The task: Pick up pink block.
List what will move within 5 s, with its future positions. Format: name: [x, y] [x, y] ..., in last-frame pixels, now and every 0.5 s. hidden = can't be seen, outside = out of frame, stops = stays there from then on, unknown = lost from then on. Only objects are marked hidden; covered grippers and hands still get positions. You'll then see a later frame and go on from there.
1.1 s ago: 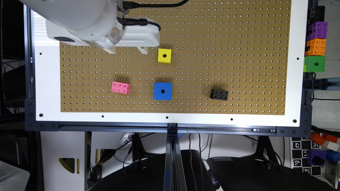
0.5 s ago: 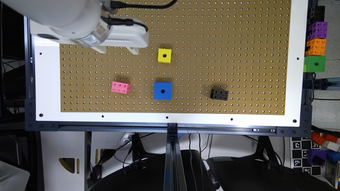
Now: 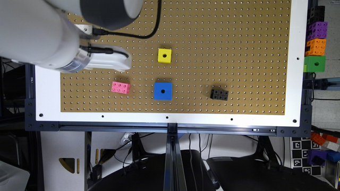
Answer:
gripper: [104, 67] [91, 71] [90, 75] [98, 80] [106, 85] [112, 88] [118, 89] [120, 88] stops

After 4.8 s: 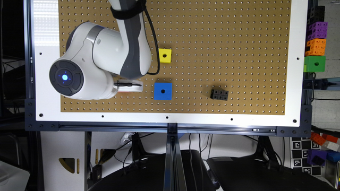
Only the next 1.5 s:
gripper: [123, 88] [120, 88] [114, 87] [110, 85]

